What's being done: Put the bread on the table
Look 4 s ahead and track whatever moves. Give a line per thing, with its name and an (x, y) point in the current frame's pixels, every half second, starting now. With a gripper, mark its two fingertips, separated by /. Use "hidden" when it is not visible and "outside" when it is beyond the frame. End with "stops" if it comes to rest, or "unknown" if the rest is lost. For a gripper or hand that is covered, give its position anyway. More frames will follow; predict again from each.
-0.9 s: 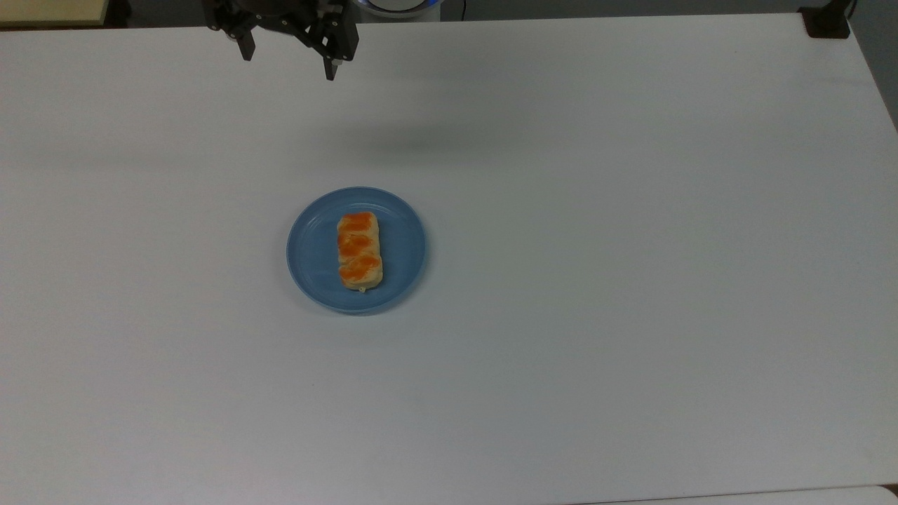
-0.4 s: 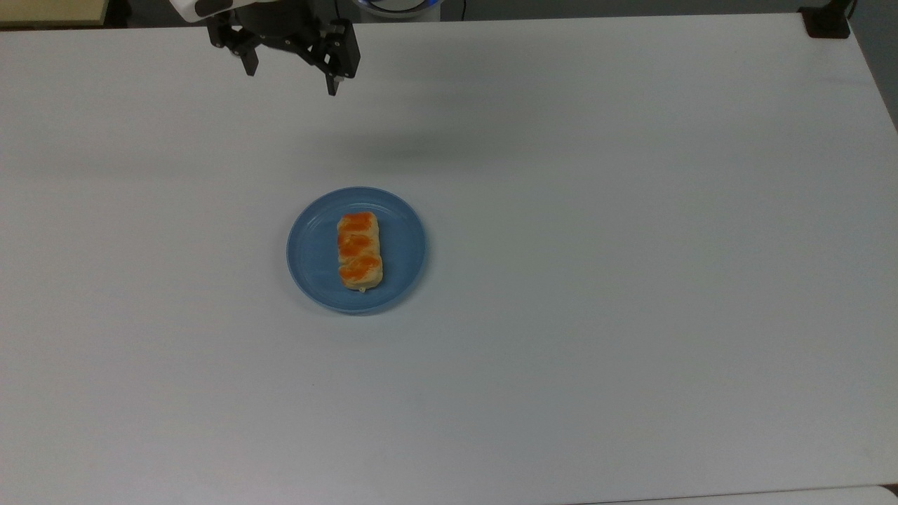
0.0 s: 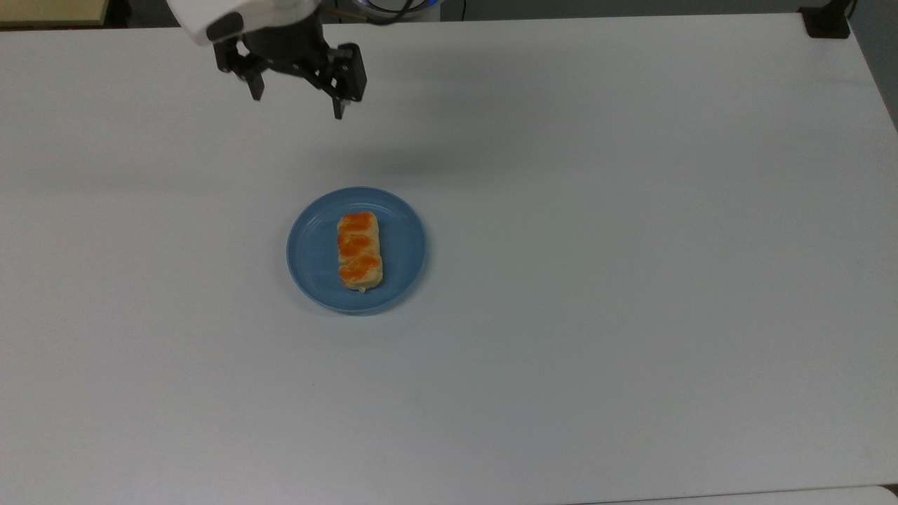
golden bread roll: (359, 251) (359, 251) (356, 250) (341, 246) (210, 217) (157, 230) (158, 247) stops
gripper: (265, 98)/(338, 114) (315, 202)/(381, 212) (335, 244)/(392, 251) (342, 247)/(366, 248) (199, 209)/(232, 210) (135, 221)/(166, 225) (131, 245)/(189, 251) (156, 153)/(229, 169) (315, 62)/(392, 69)

